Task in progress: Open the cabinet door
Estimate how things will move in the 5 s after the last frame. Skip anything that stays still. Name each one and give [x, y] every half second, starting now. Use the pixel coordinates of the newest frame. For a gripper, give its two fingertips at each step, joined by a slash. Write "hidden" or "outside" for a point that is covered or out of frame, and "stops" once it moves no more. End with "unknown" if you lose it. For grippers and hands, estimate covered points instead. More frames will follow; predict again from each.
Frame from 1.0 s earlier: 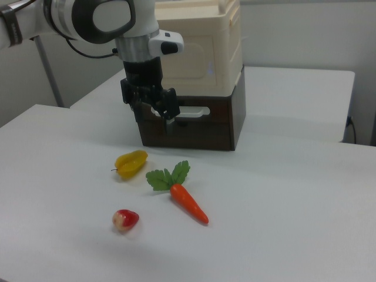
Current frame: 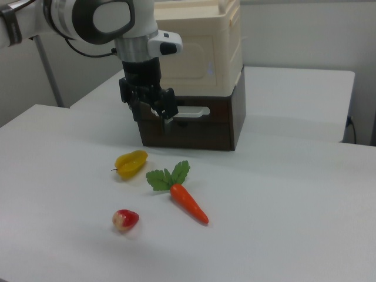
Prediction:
gripper: [166, 130]/[140, 120] [171, 122]/[145, 113] [162, 104]/[136, 98] [164, 88]/[141, 82] [151, 75]/[132, 70] [151, 64]/[135, 61] [145, 65]/[130, 62] [142, 63]/[135, 62] [142, 62]/[135, 61] [145, 67]/[135, 65] [141, 66]/[136, 65]

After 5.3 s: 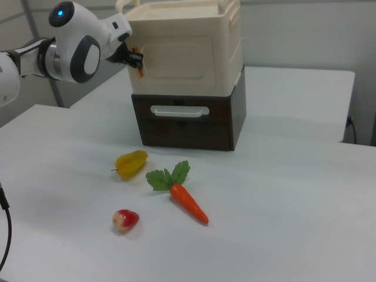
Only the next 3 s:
cream cabinet door with orange handle: [172, 61] [172, 62] [174, 68] [182, 73] [200, 77] [214, 78] [223, 77]
gripper: [141, 66]/[136, 65] [140, 67]/[135, 67] [137, 79]/[131, 78] [161, 109]/[135, 102] [155, 123]/[127, 114] [150, 131]/[122, 124] [151, 133]/[124, 126]

